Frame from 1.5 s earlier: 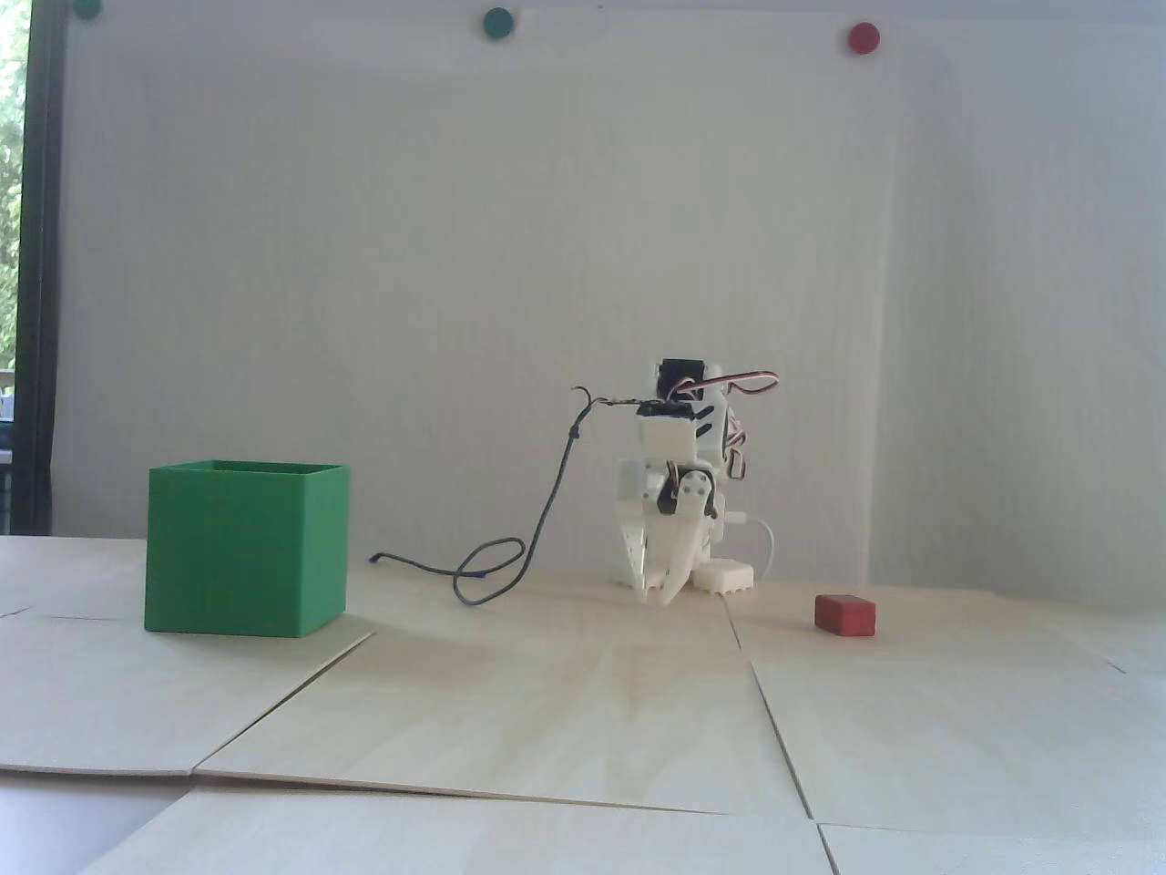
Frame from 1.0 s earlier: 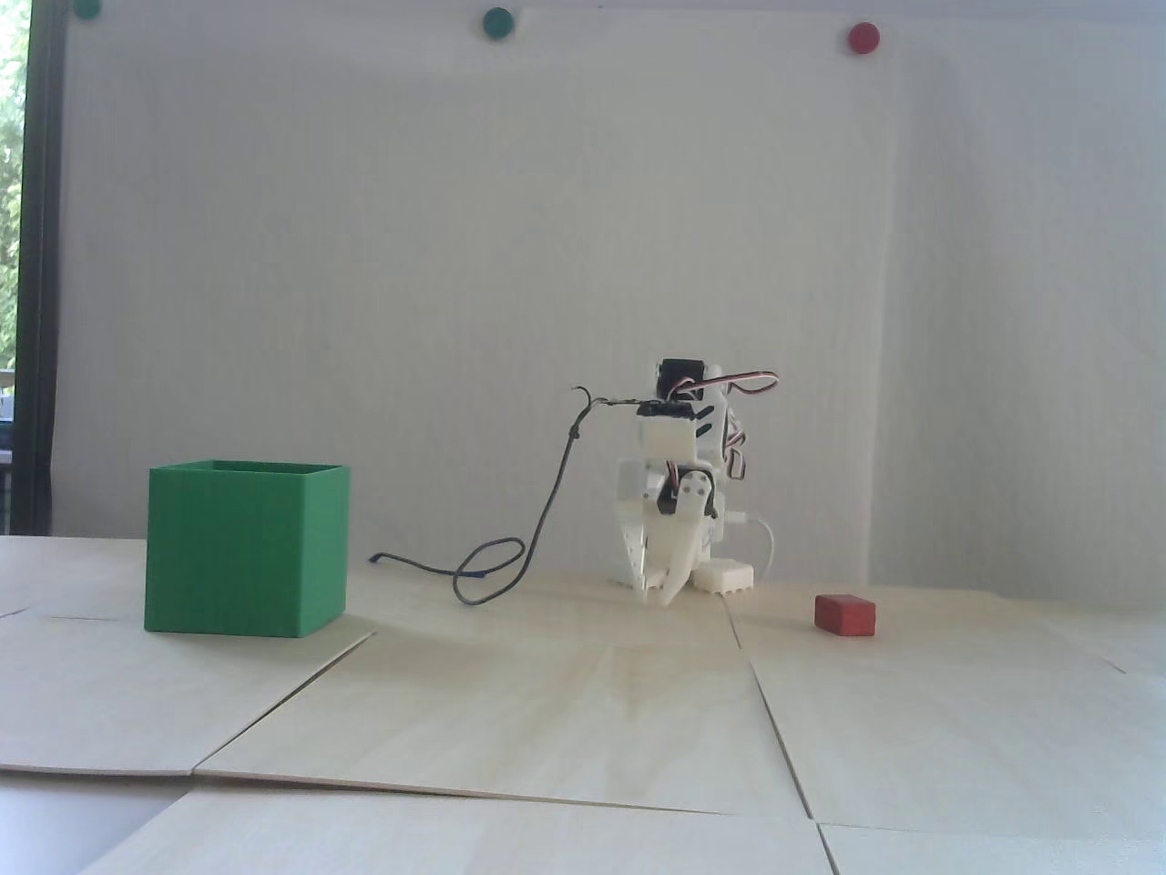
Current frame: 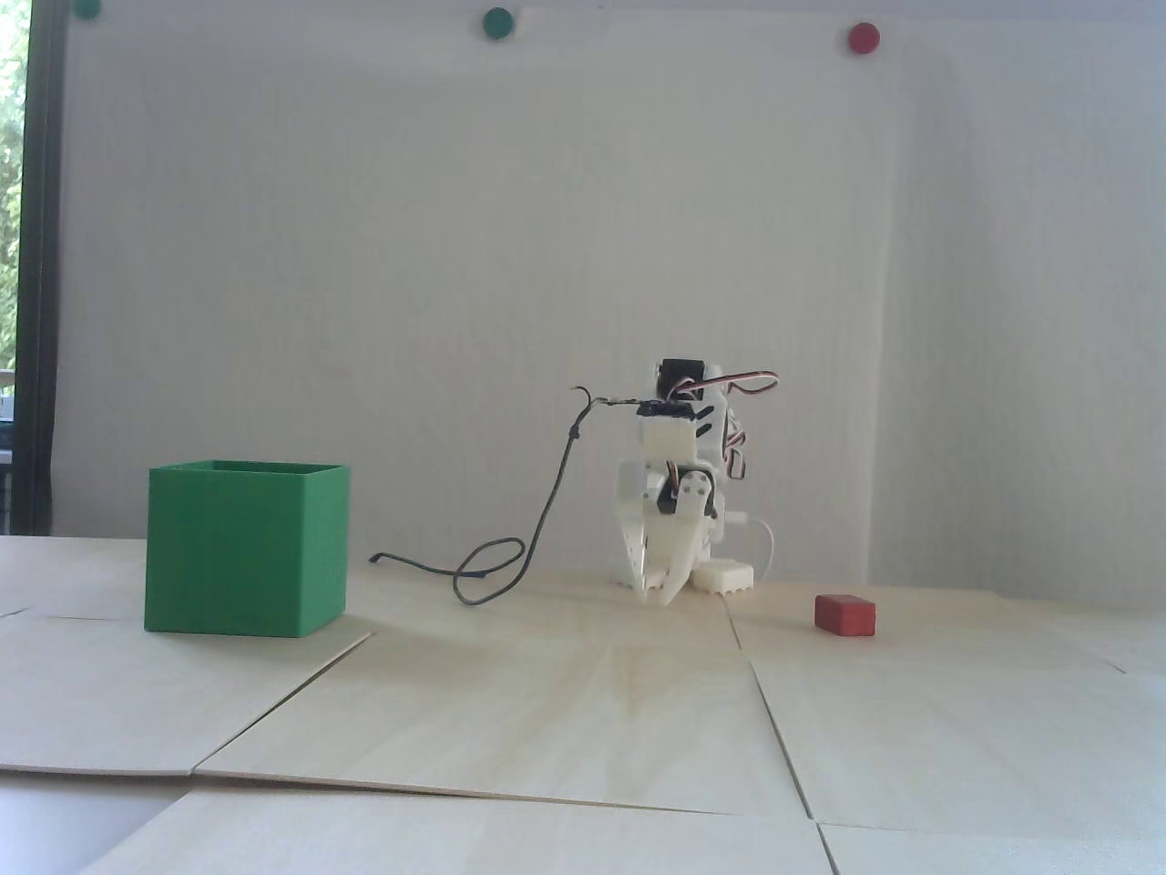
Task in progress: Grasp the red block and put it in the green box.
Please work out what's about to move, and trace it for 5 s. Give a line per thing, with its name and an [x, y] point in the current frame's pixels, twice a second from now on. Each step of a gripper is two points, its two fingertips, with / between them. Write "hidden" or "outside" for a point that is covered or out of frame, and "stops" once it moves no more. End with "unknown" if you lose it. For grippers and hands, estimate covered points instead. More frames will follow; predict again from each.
gripper: [668, 593]/[668, 593] [668, 593]/[668, 593] [702, 595]/[702, 595] [798, 588]/[799, 588] [816, 525]/[816, 525] [859, 531]/[859, 531] [868, 565]/[868, 565] [871, 571]/[895, 569] [872, 572]/[895, 571] [849, 602]/[857, 613] [833, 623]/[831, 638]

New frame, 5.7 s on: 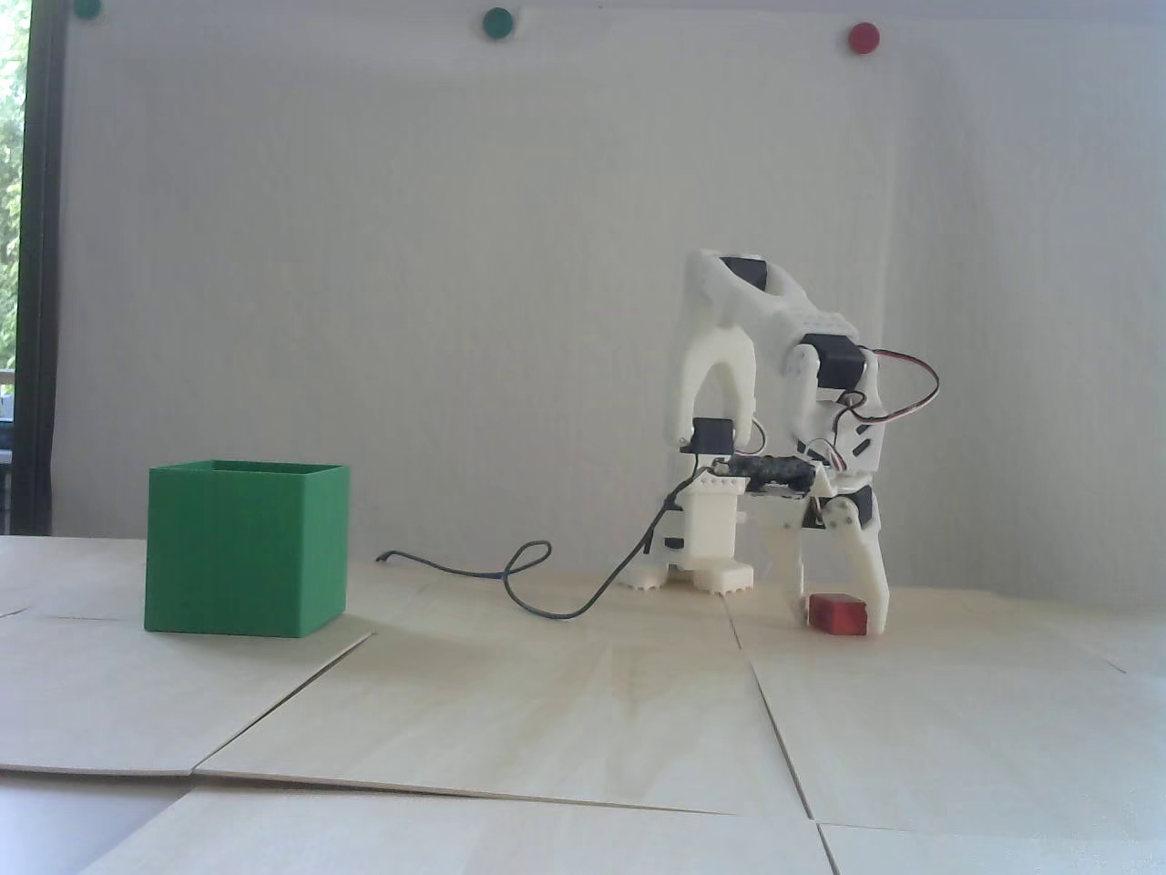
red block: [838, 614] [834, 613] [710, 489] [555, 364] [395, 351] [325, 328] [276, 329] hidden hidden hidden hidden
gripper: [812, 624]/[806, 632] [815, 621]/[813, 625] [799, 545]/[795, 547] [498, 366]/[486, 360] [362, 340]/[351, 332] [316, 307]/[304, 298] [262, 307]/[251, 296] [252, 308]/[222, 279] [384, 360]/[384, 360] [482, 325]/[481, 325] [506, 336]/[506, 336]

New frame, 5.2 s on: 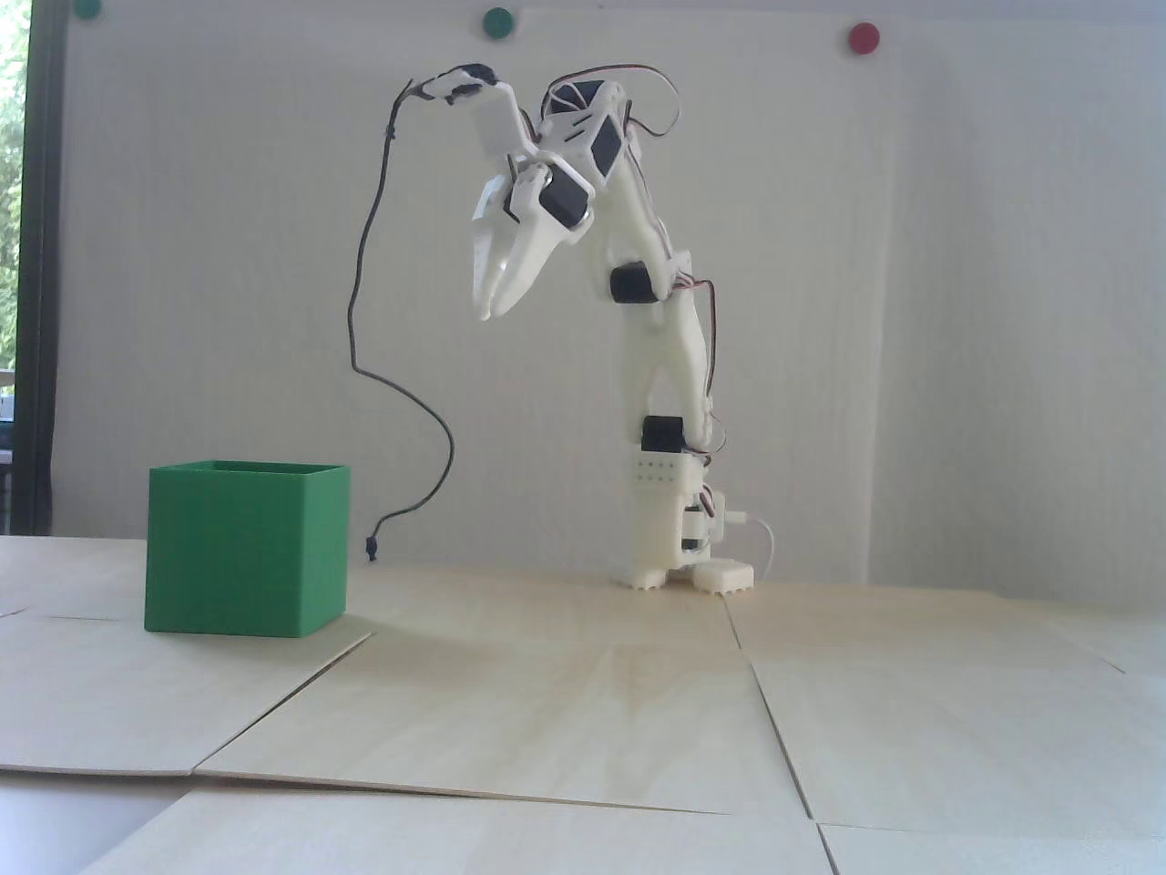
gripper: [523, 316]/[523, 316] [694, 373]/[694, 373] [671, 508]/[671, 508] [665, 580]/[665, 580] [671, 610]/[671, 610] stops

